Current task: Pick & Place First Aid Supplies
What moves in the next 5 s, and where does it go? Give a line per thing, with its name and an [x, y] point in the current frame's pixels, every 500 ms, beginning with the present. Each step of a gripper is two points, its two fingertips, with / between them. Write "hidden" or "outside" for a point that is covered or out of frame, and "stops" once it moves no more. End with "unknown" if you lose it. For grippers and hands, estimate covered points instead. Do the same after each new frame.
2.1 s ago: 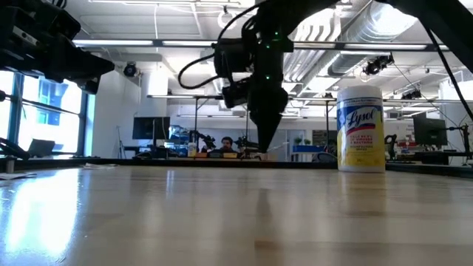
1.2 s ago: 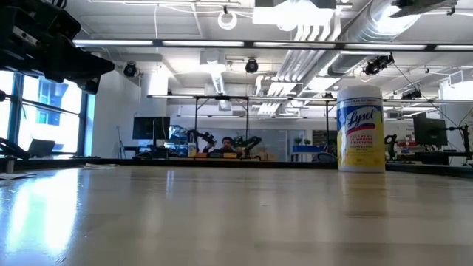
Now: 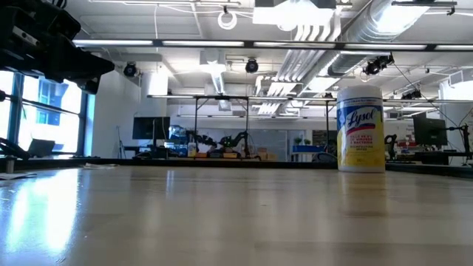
robot's left gripper: [113, 68]/[112, 68] [113, 68]/[112, 68] [113, 68]/[112, 68] [113, 68]/[112, 68] [113, 68]/[112, 68] [113, 68]/[112, 68] [113, 68]/[112, 68] [114, 63]/[114, 63] [121, 57]/[121, 57] [121, 110]/[121, 110] [34, 139]/[35, 136]
robot's right gripper: outside outside outside outside outside [367, 31]/[364, 36] [244, 24]/[247, 32] [172, 67]/[179, 68] [186, 88]/[191, 88] [191, 95]/[196, 95] [190, 91]/[194, 91]

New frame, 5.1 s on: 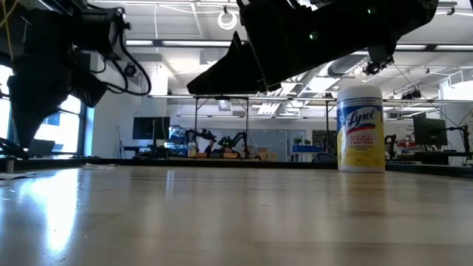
small white wipe packet: [13, 176] [13, 176] [11, 176] [9, 175] [9, 175] [10, 173] [39, 175] [48, 174] [51, 172] [93, 154] [145, 132]
robot's left gripper: [23, 145]/[23, 143] [3, 160]/outside [8, 168]/[1, 169] [9, 165]/[3, 166] [2, 156]/outside outside [32, 169]/[30, 169] [46, 166]/[42, 167] [42, 179]/[40, 180] [52, 175]/[52, 175] [128, 137]/[128, 137]
robot's right gripper: [189, 89]/[194, 90] [185, 79]/[191, 83] [185, 80]/[191, 83] [186, 81]/[192, 84] [186, 82]/[192, 86] [186, 83]/[192, 86] [186, 84]/[192, 87] [186, 85]/[192, 89] [186, 85]/[192, 89] [184, 85]/[190, 89] [188, 80]/[194, 86]

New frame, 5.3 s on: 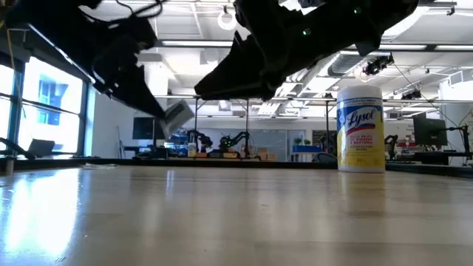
small white wipe packet: [177, 118] [189, 100] [197, 95] [197, 91] [250, 21] hidden hidden hidden hidden hidden hidden
robot's left gripper: [164, 114]/[164, 114] [178, 100]/[178, 100] [182, 93]/[182, 93] [180, 97]/[181, 95] [145, 100]/[142, 92] [38, 115]/[30, 102] outside outside outside outside outside
robot's right gripper: [196, 91]/[201, 96] [198, 95]/[208, 100] [196, 96]/[200, 100] [196, 92]/[197, 92] [254, 28]/[254, 28] outside outside outside outside outside outside

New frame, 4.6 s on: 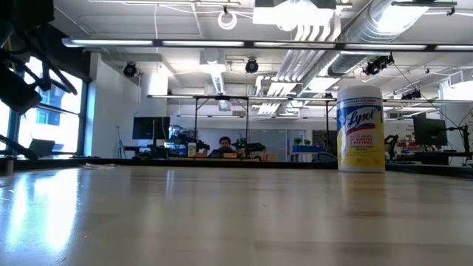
flat white first aid packet: hidden hidden hidden hidden [2, 185] [41, 182] [69, 179] [80, 179] [89, 178] stops
robot's left gripper: outside outside outside outside outside outside [38, 166]/[28, 169] outside [2, 181]/outside [37, 159]/[31, 164] [61, 165]/[56, 167]
robot's right gripper: outside outside/[471, 22] outside [236, 28]/[236, 40] [232, 31]/[233, 42] [228, 27]/[229, 38] [226, 23]/[227, 34] [204, 63]/[207, 72] [158, 97]/[162, 102] [104, 153]/[113, 153] [111, 162]/[122, 164]

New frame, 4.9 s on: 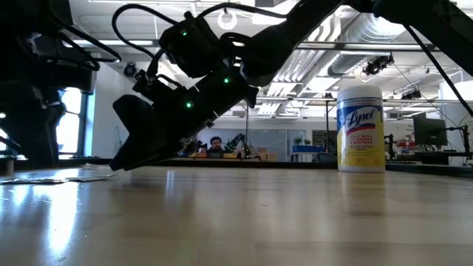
flat white first aid packet: [89, 178] [89, 178] [91, 178] [102, 177] [118, 178] hidden hidden hidden hidden hidden hidden
robot's left gripper: [57, 159]/[52, 161] [64, 177]/[60, 179] [75, 173]/[71, 174] [80, 170]/[77, 172] [75, 164]/[70, 164] [74, 158]/[70, 158] [85, 151]/[82, 151] [101, 136]/[101, 137] [104, 134]/[105, 134] [111, 117]/[109, 116] [69, 140]/[64, 137]
robot's right gripper: [113, 165]/[124, 166] [107, 170]/[118, 171] [111, 183]/[120, 182] [126, 190]/[127, 190] [137, 159]/[137, 159] [210, 132]/[210, 132] [470, 11]/[470, 11] outside outside outside outside

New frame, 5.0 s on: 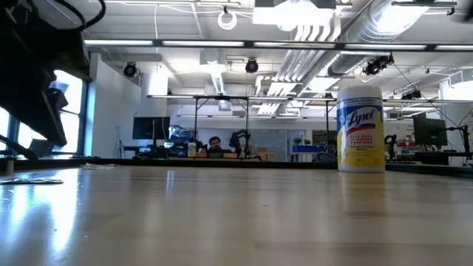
small glossy first aid packet: [32, 181] [32, 181] [79, 180] [105, 179] [108, 177] [137, 179] [149, 180] [154, 179] [174, 168] [204, 150] [229, 136]
robot's left gripper: [69, 140]/[64, 137] [38, 158]/[33, 156] [53, 177]/[46, 180] [133, 167]/[131, 172] [91, 168]/[88, 173] [128, 171]/[126, 176] [140, 170]/[139, 174] [140, 170]/[139, 174] [148, 181]/[147, 187] [132, 150]/[130, 154] [136, 144]/[136, 148]
robot's right gripper: outside [273, 60]/[280, 66] [231, 71]/[239, 78] [174, 77]/[182, 85] [150, 122]/[162, 128] [138, 140]/[150, 141] [146, 160]/[153, 157] [152, 188]/[160, 184] [177, 201]/[181, 198] [179, 191]/[179, 191] [263, 114]/[263, 115]

